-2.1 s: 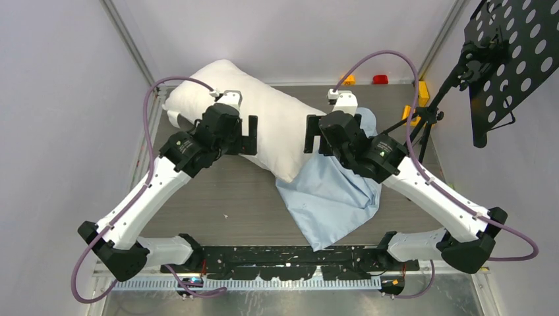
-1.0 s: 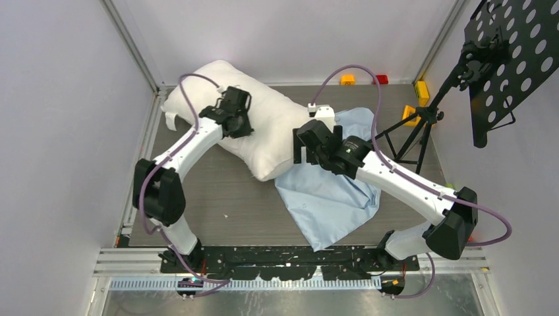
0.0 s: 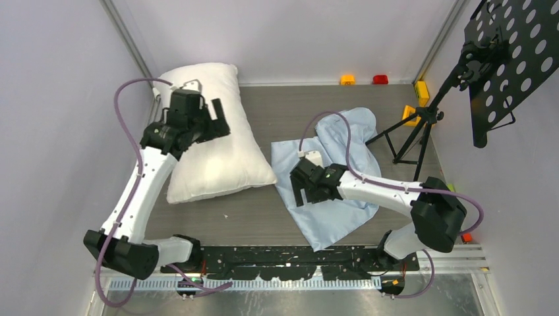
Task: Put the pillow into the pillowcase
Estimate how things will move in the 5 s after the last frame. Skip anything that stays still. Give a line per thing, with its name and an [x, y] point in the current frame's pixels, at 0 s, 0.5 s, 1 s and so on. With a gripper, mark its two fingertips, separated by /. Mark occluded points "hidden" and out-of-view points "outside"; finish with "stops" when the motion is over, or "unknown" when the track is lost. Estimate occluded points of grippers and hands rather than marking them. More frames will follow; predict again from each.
white pillow: [211, 139] [210, 134] [188, 132] [184, 132] stops
light blue pillowcase: [329, 178] [329, 178] [314, 173] [304, 176] [303, 177] [293, 178] [263, 172] [295, 205] [291, 209] [289, 209] [292, 194]
robot's left gripper: [203, 134]/[228, 128] [242, 162]/[256, 159] [192, 165]/[208, 155] [230, 157]/[254, 154] [246, 184]/[266, 185] [242, 182]/[243, 182] [225, 192]/[226, 192] [243, 234]/[244, 234] [236, 234]/[237, 235] [233, 231]/[234, 231] [226, 176]/[227, 176]
robot's right gripper: [302, 200]/[326, 194] [290, 221]/[308, 215] [262, 197]/[262, 197] [292, 155]/[313, 154] [321, 148]/[338, 147] [328, 137]/[328, 137] [319, 127]/[319, 127] [341, 162]/[359, 161] [273, 162]/[291, 154] [268, 160]/[273, 157] [324, 132]/[324, 132]

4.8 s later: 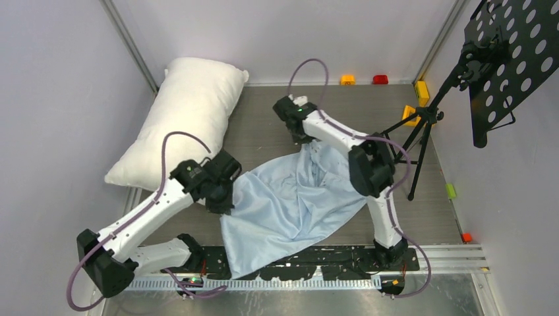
light blue pillowcase: [290, 205] [295, 174] [299, 148] [298, 148] [297, 147] [290, 154] [270, 159] [269, 159] [290, 154] [323, 145] [338, 142]
robot's left gripper: [228, 212]/[229, 212] [233, 113]/[234, 113] [251, 107]/[269, 104] [257, 145]/[276, 147] [304, 187]/[320, 194] [260, 196]/[261, 196] [221, 192]/[222, 192] [223, 191]/[224, 191] [223, 186]/[224, 186] [233, 153]/[253, 151] [278, 171]/[297, 174]
robot's right gripper: [307, 142]/[307, 142] [342, 141]/[342, 141] [347, 151]/[348, 151] [345, 152]/[345, 152] [344, 148]/[344, 148] [344, 152]/[344, 152] [300, 171]/[320, 168] [271, 120]/[290, 118] [297, 120]/[297, 120] [371, 93]/[376, 95] [334, 107]/[351, 110]

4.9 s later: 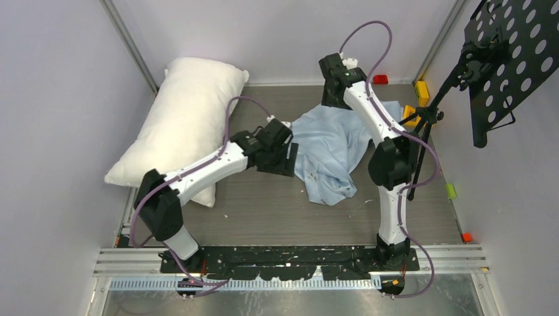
white pillow: [183, 132] [183, 132] [183, 132] [183, 132] [183, 132] [185, 133] [222, 140] [226, 149] [221, 155] [214, 160] [211, 158]
light blue pillowcase: [338, 142] [338, 142] [334, 144] [312, 156] [307, 156] stops
robot's left gripper: [273, 171]/[292, 173] [298, 166]/[308, 166] [282, 177]/[283, 177] [247, 195]/[250, 194] [208, 142]/[234, 135] [183, 150]/[185, 149] [235, 132]/[236, 132] [231, 143]/[232, 143] [213, 152]/[214, 151] [197, 162]/[198, 162] [188, 159]/[189, 159]
robot's right gripper: [334, 105]/[351, 108] [346, 120]/[364, 124] [330, 132]/[348, 134] [291, 161]/[309, 156] [286, 172]/[302, 167] [281, 162]/[298, 158] [277, 157]/[294, 154] [274, 147]/[293, 145] [273, 122]/[292, 123] [266, 94]/[283, 100] [271, 113]/[271, 113]

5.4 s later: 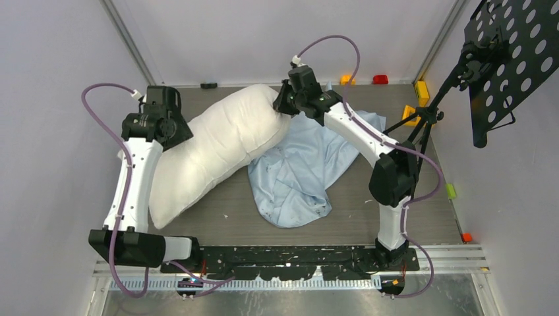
white pillow: [208, 149] [194, 168] [186, 178] [185, 173] [184, 165] [183, 166] [183, 167] [183, 168] stops
robot's left gripper: [173, 144]/[187, 137] [213, 124]/[242, 120] [239, 131]/[264, 135] [232, 125]/[233, 125] [204, 129]/[206, 129] [203, 132]/[204, 131] [200, 134]/[202, 133] [203, 135]/[204, 135] [203, 135]/[205, 135] [204, 137]/[206, 137] [201, 141]/[203, 141]
robot's right gripper: [272, 109]/[272, 109] [261, 146]/[278, 145] [298, 143]/[318, 143] [292, 157]/[310, 154] [276, 158]/[292, 154] [278, 160]/[278, 160] [266, 157]/[273, 155] [275, 162]/[285, 155] [278, 158]/[279, 157] [264, 159]/[264, 159] [230, 146]/[230, 146]

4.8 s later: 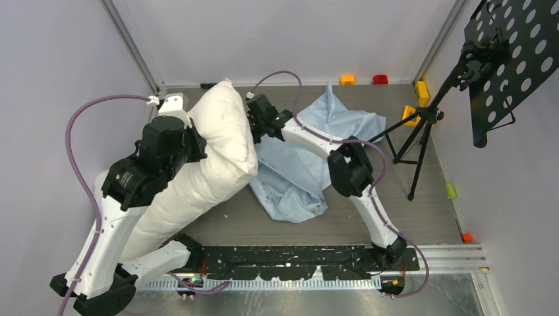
white pillow: [183, 171] [183, 172] [182, 173] [180, 172] [179, 173] [182, 176] [184, 182] [186, 187] [187, 192] [190, 191] [193, 183]
light blue pillowcase: [309, 155] [308, 149] [308, 149] [308, 149] [308, 149] [311, 147] [316, 145] [316, 144] [314, 142] stops
robot's left gripper: [202, 140]/[203, 140] [203, 142]/[204, 142] [203, 144]/[204, 144] [196, 145]/[197, 144] [195, 145]/[197, 144] [211, 150]/[213, 150] [216, 156]/[217, 156] [235, 174]/[236, 175] [244, 187]/[245, 188] [250, 176]/[251, 176] [243, 139]/[244, 139]
robot's right gripper: [235, 145]/[235, 145] [231, 137]/[237, 140] [251, 125]/[263, 127] [258, 176]/[270, 170] [262, 171]/[273, 164] [273, 160]/[273, 160] [265, 152]/[265, 152] [276, 139]/[276, 139] [284, 129]/[284, 129] [269, 134]/[269, 134] [274, 134]/[274, 134]

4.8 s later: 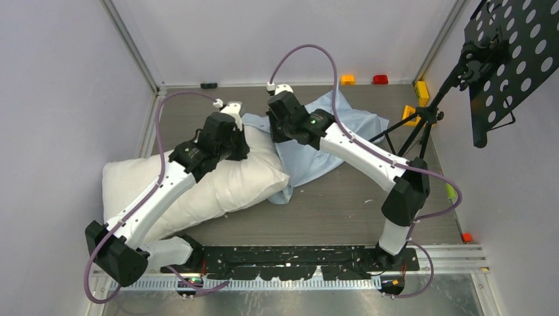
light blue pillowcase: [315, 141] [314, 133] [315, 132] [315, 132] [312, 129] [313, 128] [313, 127] [320, 123] [319, 126] [317, 131] [315, 136]
robot's left gripper: [246, 148]/[247, 148] [248, 139]/[253, 138] [246, 141]/[272, 149] [264, 160]/[275, 168] [258, 151]/[260, 152] [259, 151]/[260, 151] [258, 147]/[259, 148] [265, 140]/[267, 140] [273, 151]/[281, 150] [245, 158]/[257, 156] [208, 152]/[233, 145]
robot's right gripper: [273, 135]/[273, 135] [279, 141]/[279, 141] [284, 141]/[284, 141] [285, 139]/[285, 138] [289, 147]/[303, 148] [282, 164]/[292, 164] [290, 160]/[290, 160] [277, 143]/[277, 143] [287, 152]/[287, 152] [276, 135]/[287, 135] [263, 124]/[278, 120]

